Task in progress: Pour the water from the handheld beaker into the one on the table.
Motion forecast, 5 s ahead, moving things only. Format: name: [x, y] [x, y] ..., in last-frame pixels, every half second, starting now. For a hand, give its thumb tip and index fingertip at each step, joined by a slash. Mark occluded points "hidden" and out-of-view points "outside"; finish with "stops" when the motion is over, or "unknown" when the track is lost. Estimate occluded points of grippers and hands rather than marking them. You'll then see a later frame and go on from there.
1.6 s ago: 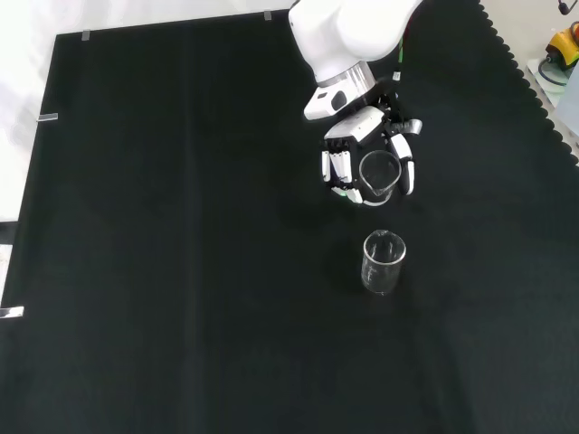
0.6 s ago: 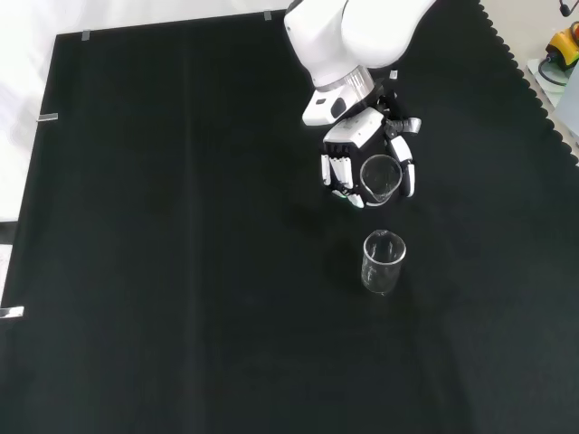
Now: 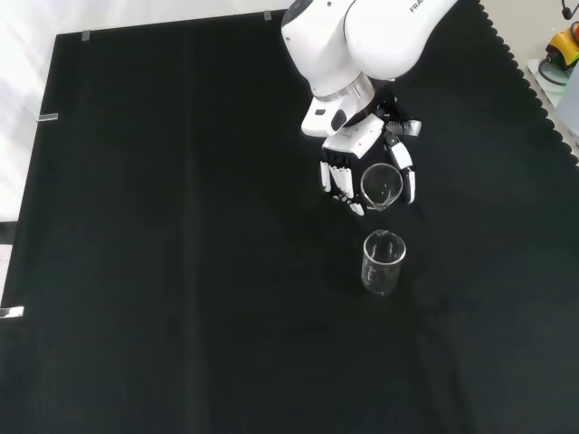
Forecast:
clear glass beaker: [380, 187] [381, 190] [382, 192] [383, 194] [384, 198] [385, 201] stops
white and black robot hand: [409, 201]/[362, 213] [410, 203]/[362, 215] [410, 205]/[362, 218] [411, 207]/[363, 220] [412, 211]/[364, 223] stops

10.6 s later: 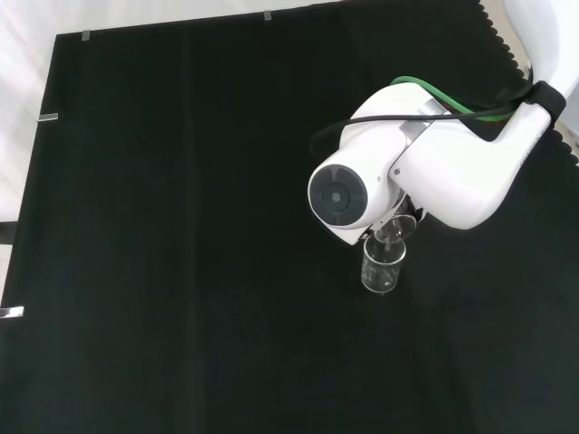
clear glass beaker: [393, 211] [394, 210] [395, 210] [396, 210] [397, 210] [397, 209] [397, 209] [397, 209] [396, 206] [394, 200] [392, 196]
white and black robot hand: [421, 219]/[369, 233] [421, 218]/[370, 233] [422, 217]/[371, 232] [423, 217]/[372, 231] [423, 216]/[373, 231] [423, 216]/[374, 230] [423, 215]/[374, 230] [424, 215]/[374, 230] [423, 213]/[372, 227] [421, 209]/[370, 222] [420, 206]/[369, 218]

